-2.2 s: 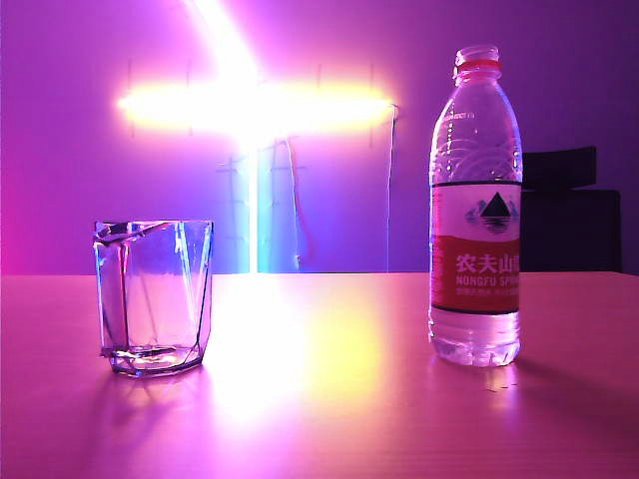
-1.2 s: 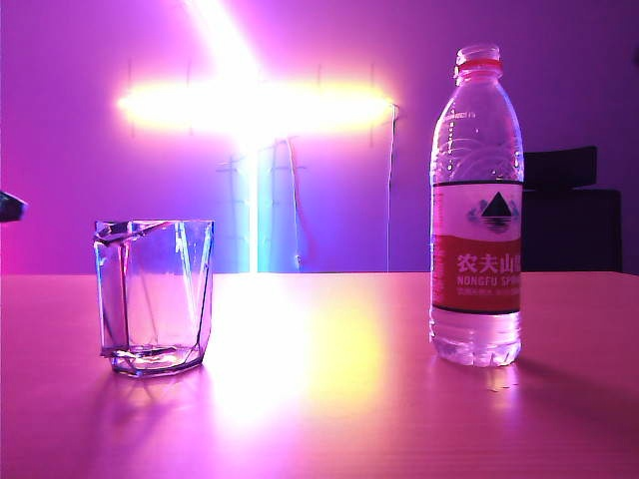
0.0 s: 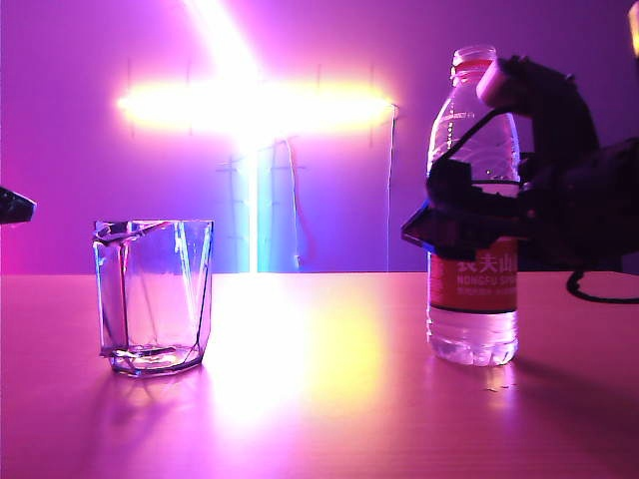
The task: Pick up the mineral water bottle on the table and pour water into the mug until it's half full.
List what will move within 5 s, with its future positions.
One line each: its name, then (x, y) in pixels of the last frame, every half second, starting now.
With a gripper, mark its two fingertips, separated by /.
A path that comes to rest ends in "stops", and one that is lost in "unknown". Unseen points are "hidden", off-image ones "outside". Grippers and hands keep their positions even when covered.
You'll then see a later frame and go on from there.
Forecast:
clear plastic water bottle with red label: (473, 211) (470, 208) (411, 188) (346, 186) (313, 193) (283, 199) (300, 191) (310, 184) (315, 180) (316, 178) (310, 177)
robot's left gripper: (35, 219)/(35, 219) (35, 219)/(35, 219) (9, 211)/(9, 211) outside stops
robot's right gripper: (405, 236)/(483, 245) (431, 239)/(469, 243) (383, 220)/(416, 213) (325, 234)/(344, 208) (306, 224)/(318, 192) (302, 238)/(302, 201) (318, 219)/(314, 183) (331, 209)/(326, 173) (338, 204)/(333, 168) (336, 202)/(331, 166) (317, 198)/(315, 169)

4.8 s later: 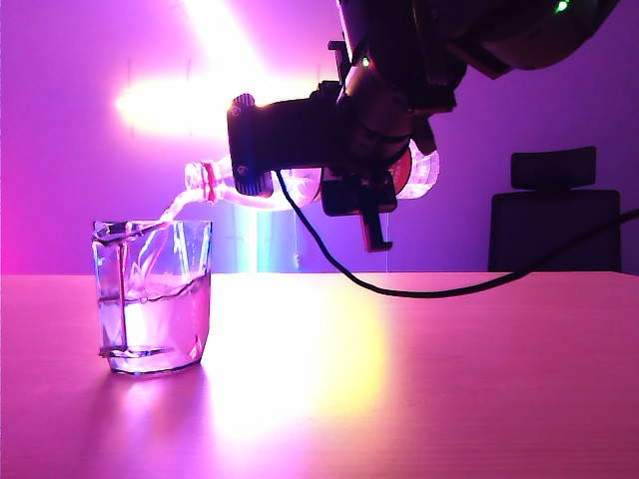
clear plastic water bottle with red label: (315, 177) (303, 178) (338, 143) (421, 178) (465, 196) (496, 209) (513, 211) stops
robot's right gripper: (334, 202)/(329, 165) (322, 208)/(323, 179) (347, 182)/(359, 155) (395, 210)/(422, 205) (455, 242)/(485, 245) (442, 246)/(513, 253) (459, 268)/(547, 276) (502, 234)/(593, 255) (598, 148)/outside outside outside

